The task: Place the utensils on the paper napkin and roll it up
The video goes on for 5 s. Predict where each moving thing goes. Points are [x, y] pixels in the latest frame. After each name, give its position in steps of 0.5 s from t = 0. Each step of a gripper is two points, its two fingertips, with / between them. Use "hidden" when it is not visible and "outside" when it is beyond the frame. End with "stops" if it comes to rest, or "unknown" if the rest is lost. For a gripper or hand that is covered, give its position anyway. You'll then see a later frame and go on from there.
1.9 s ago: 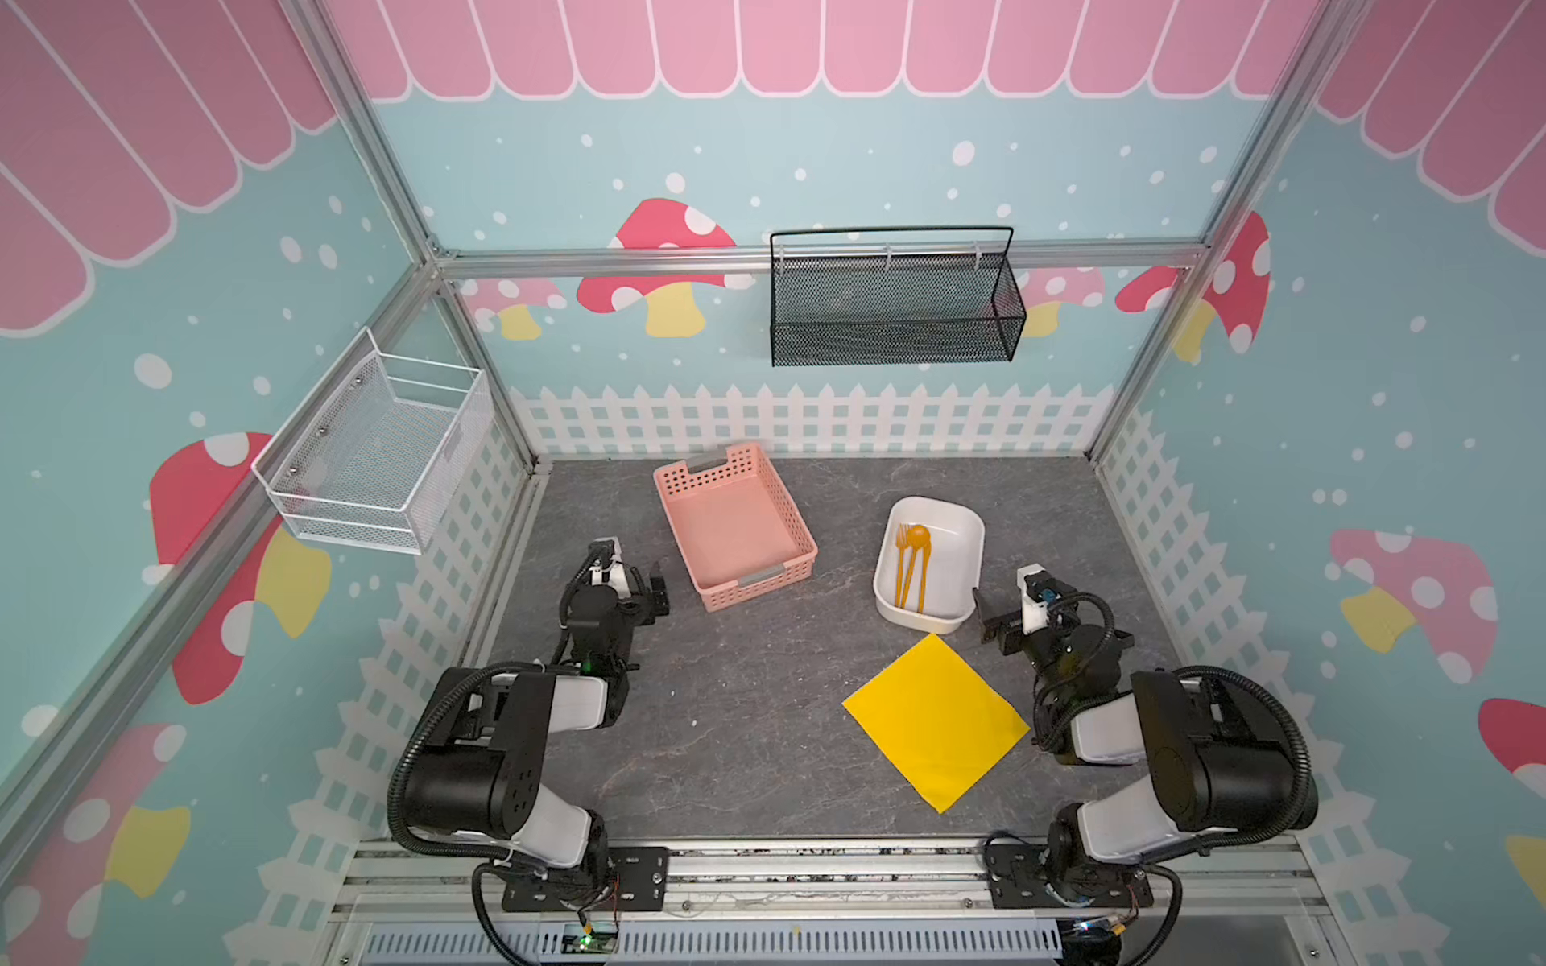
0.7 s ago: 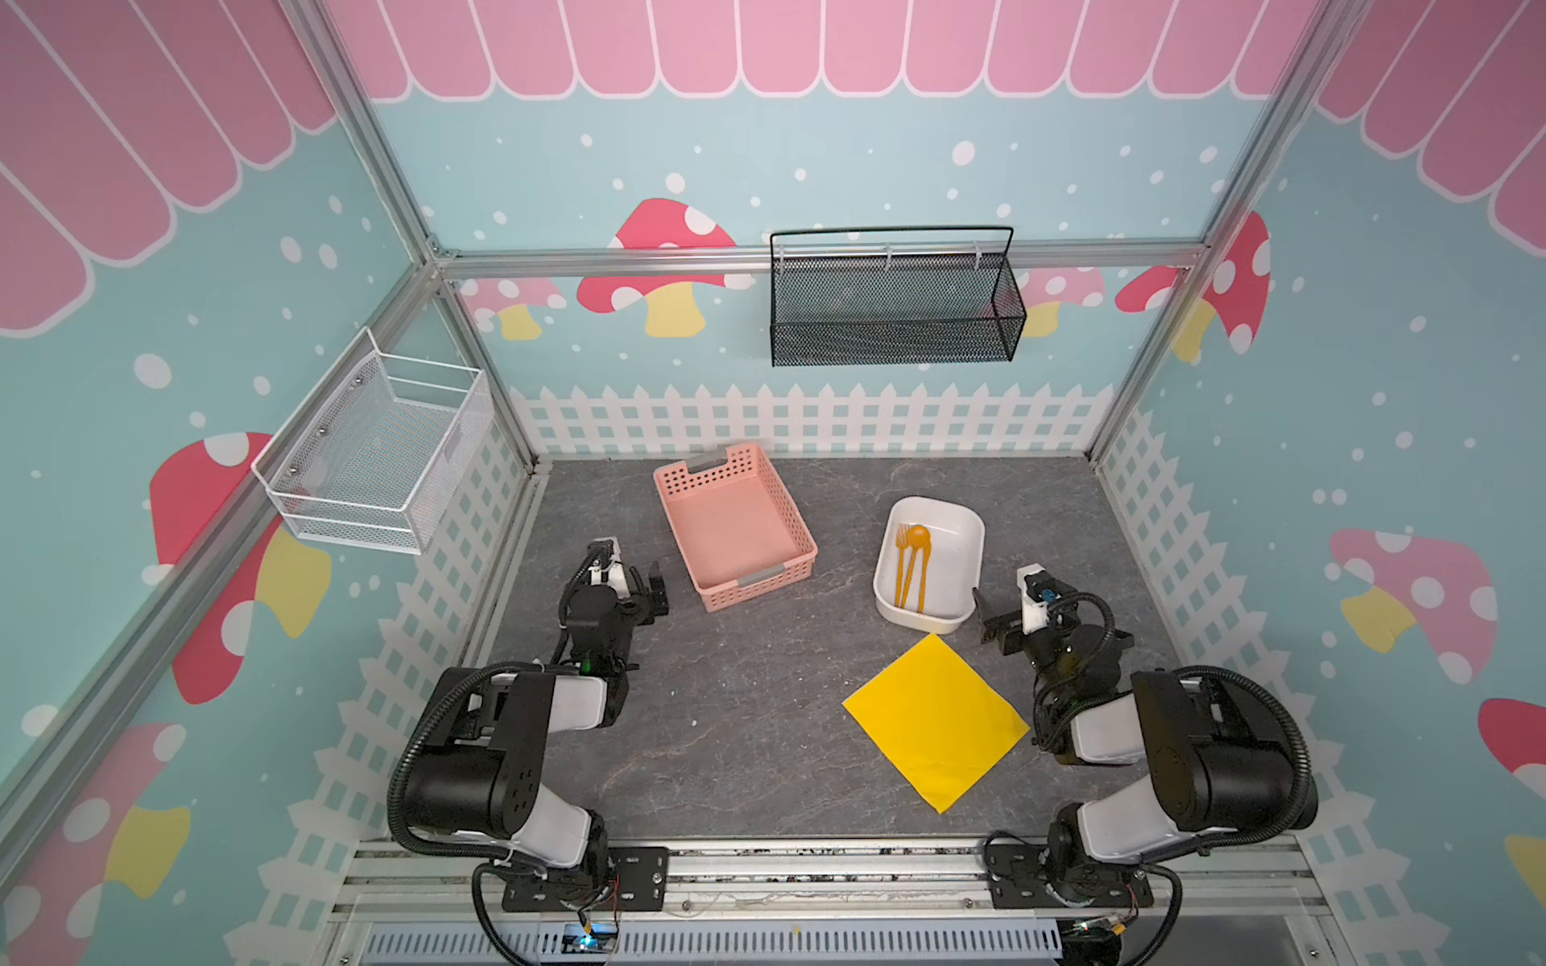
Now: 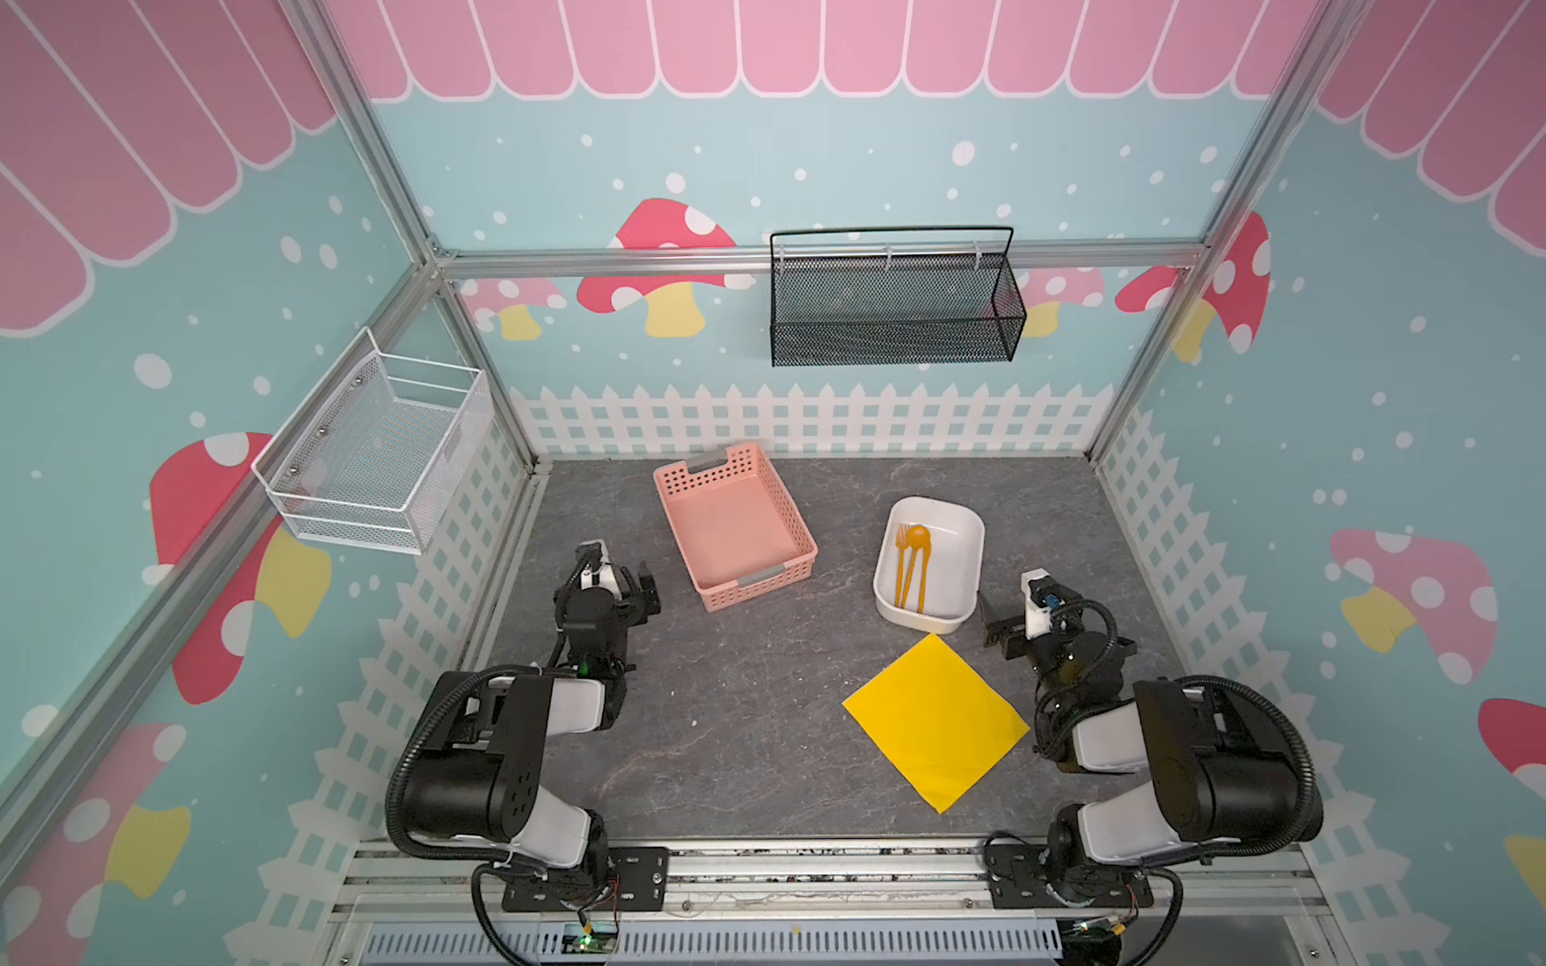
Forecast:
yellow paper napkin: [937, 720] [937, 720] [937, 720] [937, 720] [937, 720] [937, 720] [916, 720] [872, 706] [841, 689] [828, 684] [826, 683]
robot's left gripper: [583, 575]/[642, 565] [579, 542]/[643, 527] [591, 512]/[660, 503] [602, 524]/[671, 521] [602, 529]/[671, 527] [612, 531]/[679, 531] [613, 531]/[680, 531] [612, 531]/[679, 531] [622, 532]/[687, 530] stops
robot's right gripper: [980, 593]/[1040, 577] [999, 573]/[1057, 563] [999, 564]/[1042, 563] [940, 599]/[971, 599] [895, 661]/[922, 661] [886, 684]/[918, 686] [860, 696]/[891, 696] [811, 683]/[842, 683] [783, 660]/[814, 664] [772, 656]/[803, 661] [765, 646]/[799, 650]

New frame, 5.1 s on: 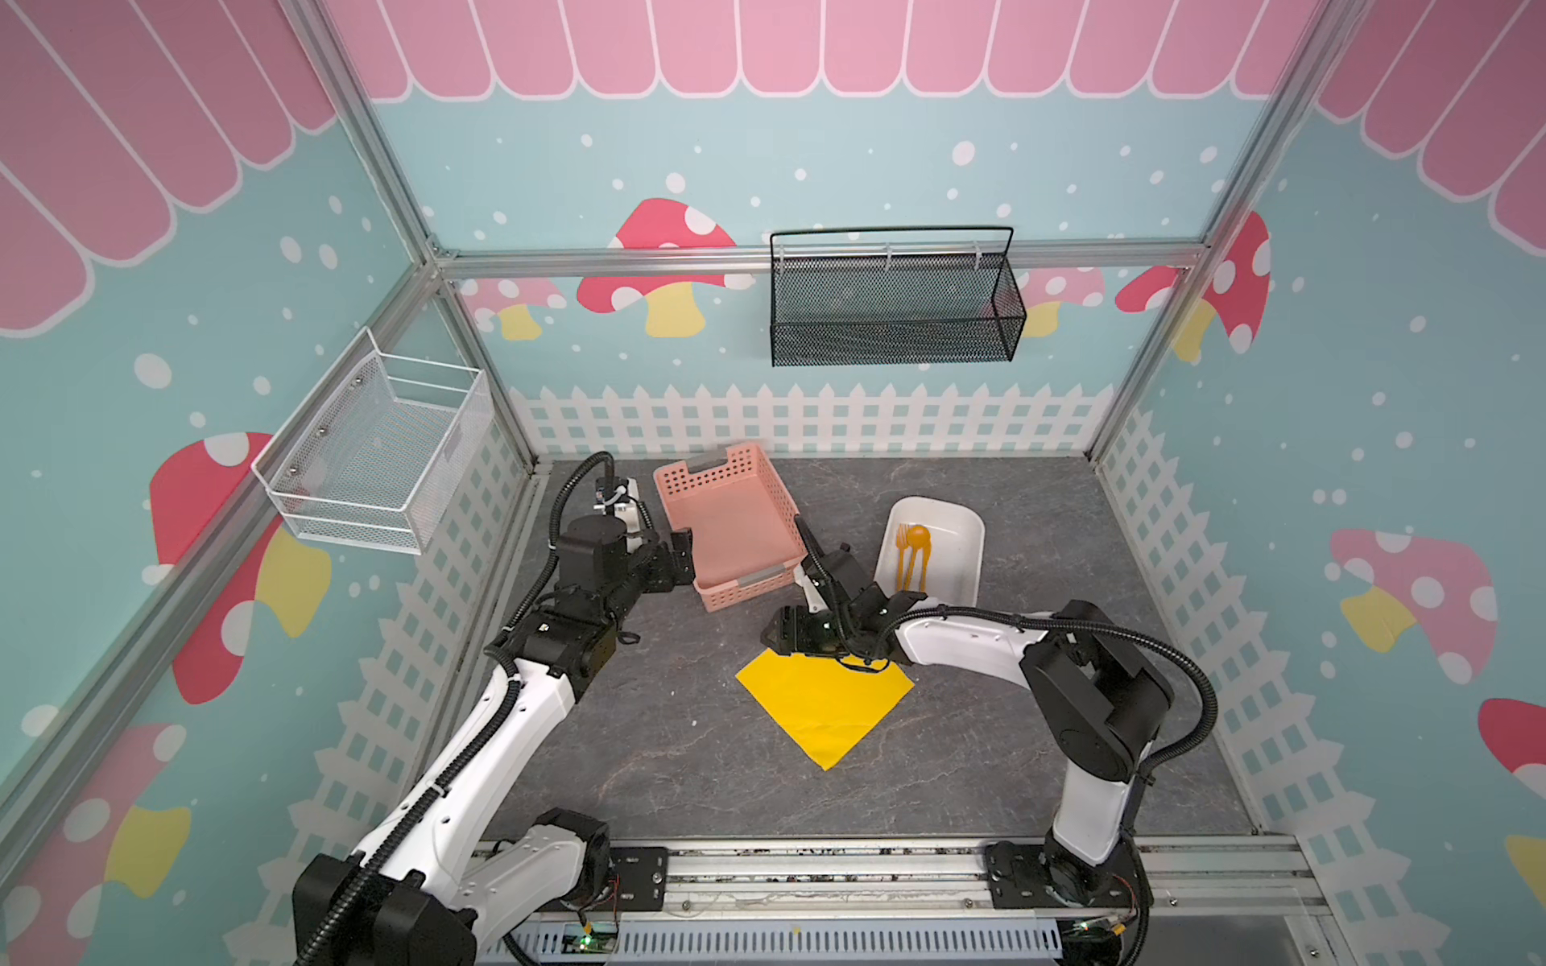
orange plastic spoon: [913, 560] [913, 560] [913, 560] [913, 560] [913, 560] [913, 561] [913, 564] [913, 565] [920, 552] [901, 553] [846, 635]
robot's right gripper: [763, 637]/[797, 640] [825, 564]/[861, 569] [882, 537]/[906, 541] [902, 540]/[915, 543] [907, 553]/[917, 556] [904, 561]/[914, 563] [908, 561]/[914, 563] [911, 561]/[914, 562] [919, 540]/[923, 541] [898, 543]/[902, 544] [840, 622]/[845, 623]

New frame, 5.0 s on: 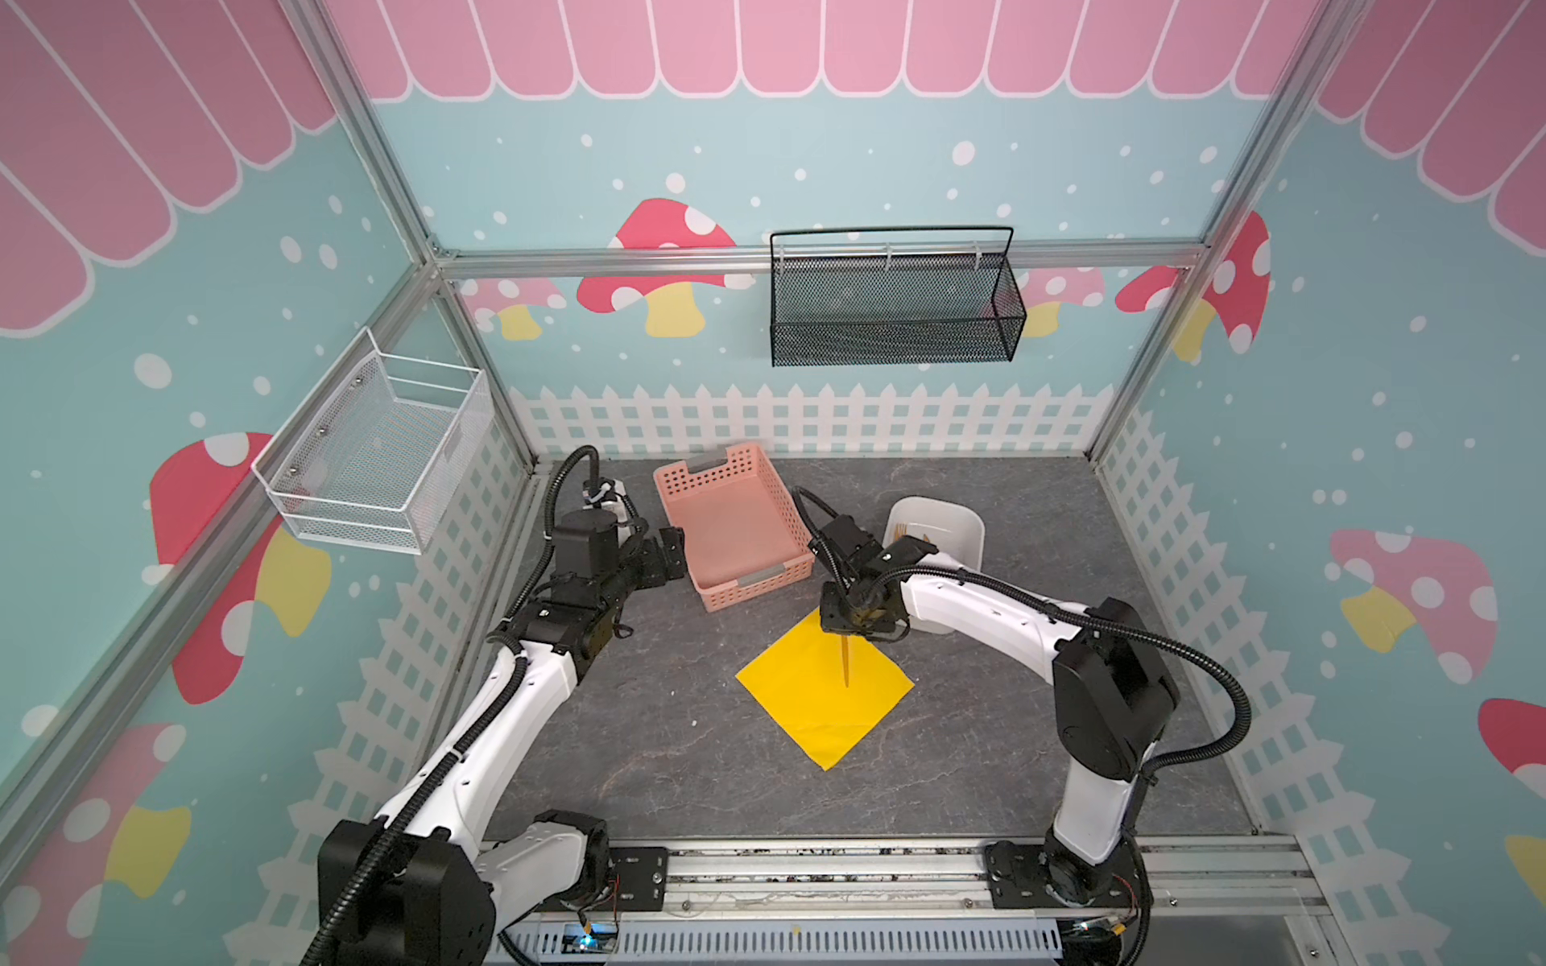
orange plastic spoon: [846, 635] [814, 679] [807, 676] stops
robot's right gripper: [840, 622]/[845, 623] [810, 669]/[814, 669] [805, 665]/[809, 665] [803, 665]/[807, 665] [803, 661]/[808, 662] [796, 660]/[809, 661] [792, 652]/[807, 653] [814, 584]/[830, 586] [882, 532]/[897, 535] [897, 544]/[911, 547] [893, 545]/[903, 547]

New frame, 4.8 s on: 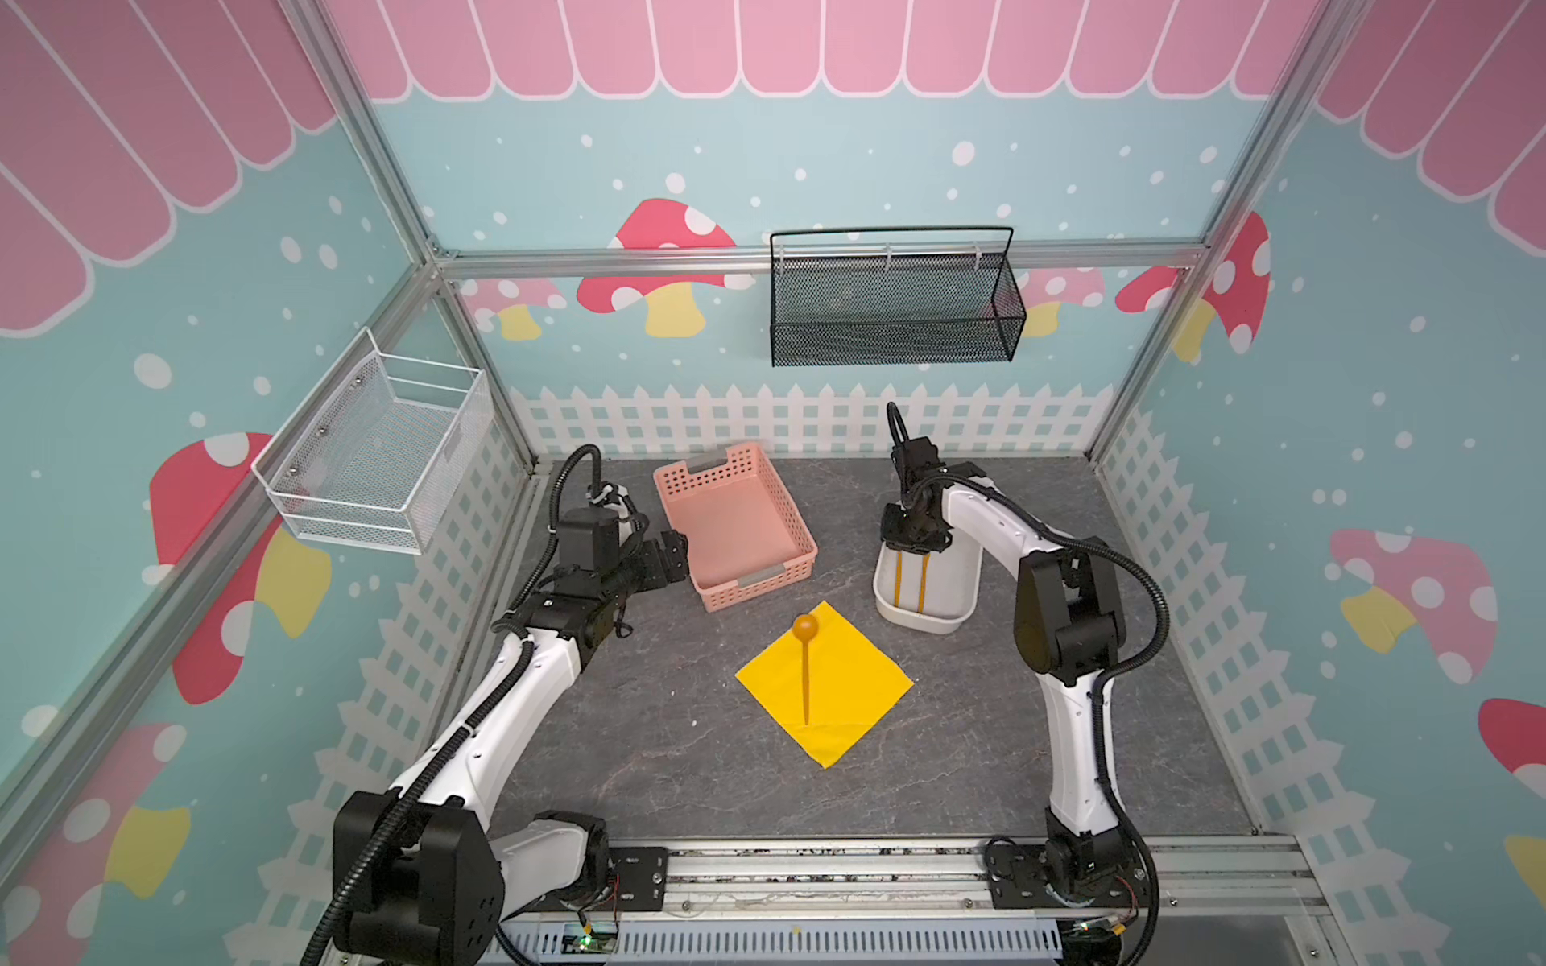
orange plastic fork: [899, 563] [899, 563] [899, 563] [899, 563] [899, 563] [906, 553] [897, 547] [875, 556] [850, 607] [847, 656] [838, 660]
robot's left gripper: [626, 552]/[683, 540] [629, 555]/[686, 542] [639, 557]/[694, 544] [644, 558]/[700, 546] [651, 559]/[707, 549] [660, 558]/[717, 551] [668, 560]/[726, 556] stops
robot's right gripper: [892, 545]/[904, 547] [895, 546]/[903, 547] [897, 554]/[904, 556] [896, 555]/[903, 557] [898, 555]/[902, 556] [904, 542]/[908, 543] [906, 526]/[910, 527] [872, 532]/[876, 533] [842, 594]/[846, 594] [839, 646]/[843, 647] [831, 650]/[834, 650]

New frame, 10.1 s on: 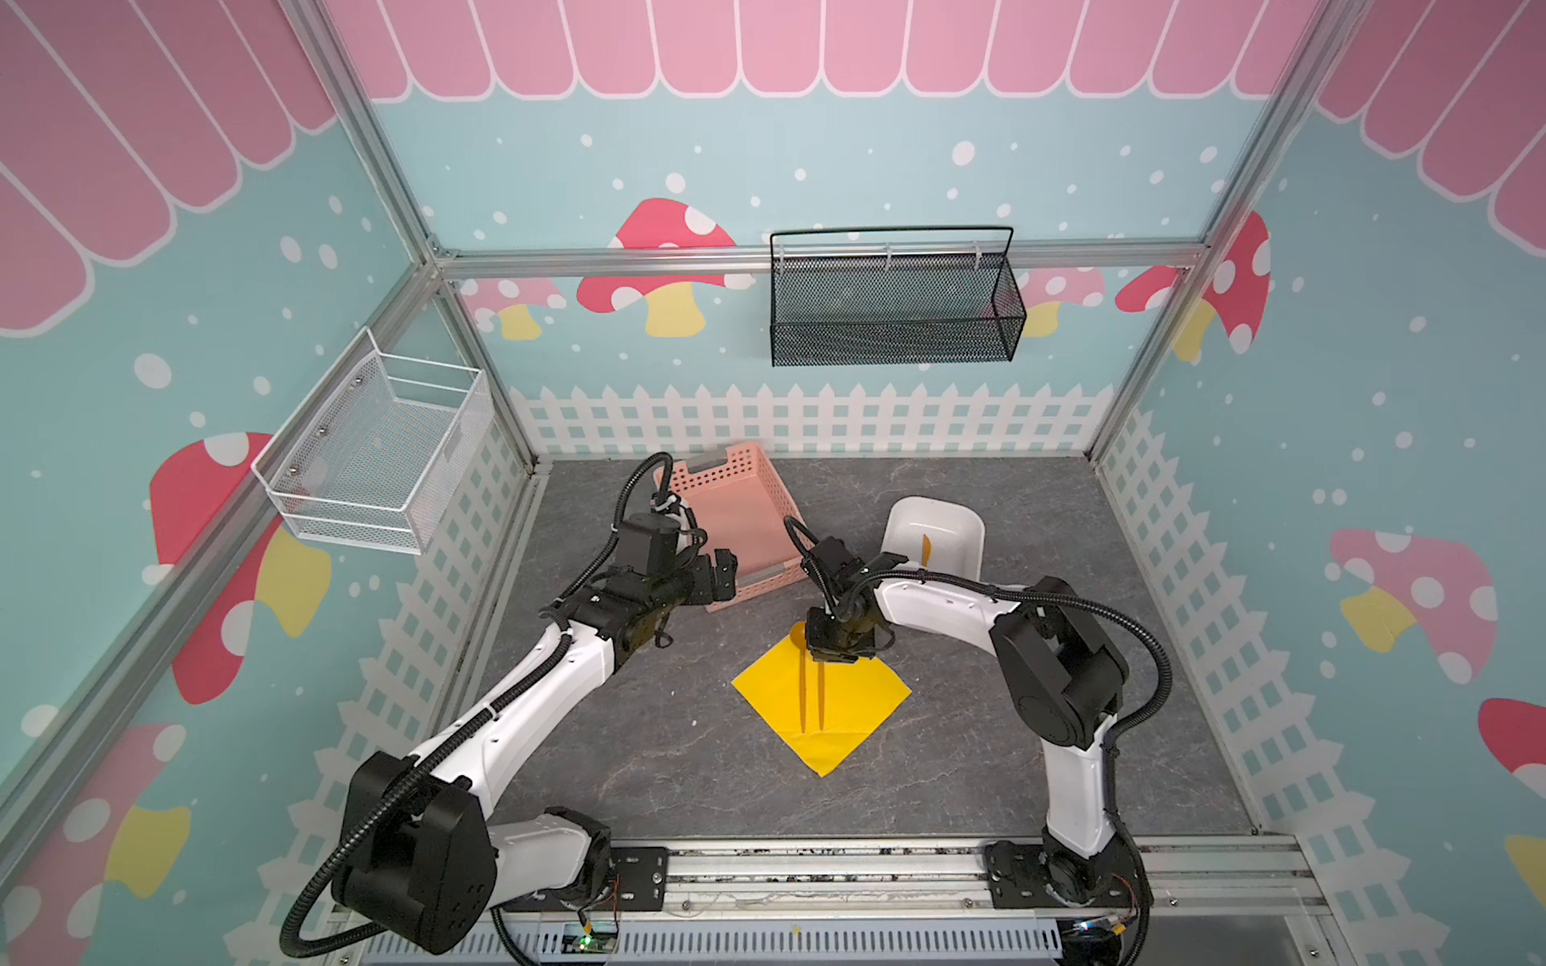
orange plastic knife: [923, 570] [923, 570] [923, 570] [923, 570] [923, 570] [923, 570] [923, 570] [923, 551] [919, 515] [894, 483] [875, 484]
robot's left gripper: [675, 564]/[733, 561] [660, 561]/[717, 554] [638, 556]/[695, 545] [629, 558]/[686, 546] [629, 558]/[686, 545] [629, 560]/[685, 547] [628, 561]/[684, 548] [639, 554]/[694, 543] [687, 534]/[735, 531] [774, 511]/[813, 530] [827, 489]/[846, 520]
robot's right gripper: [815, 657]/[826, 659] [815, 638]/[828, 639] [853, 577]/[865, 578] [910, 546]/[922, 548] [916, 570]/[927, 571] [918, 572]/[929, 573] [921, 570]/[927, 570] [922, 562]/[925, 562] [914, 505]/[916, 505] [885, 483]/[886, 483] [873, 478]/[873, 477]

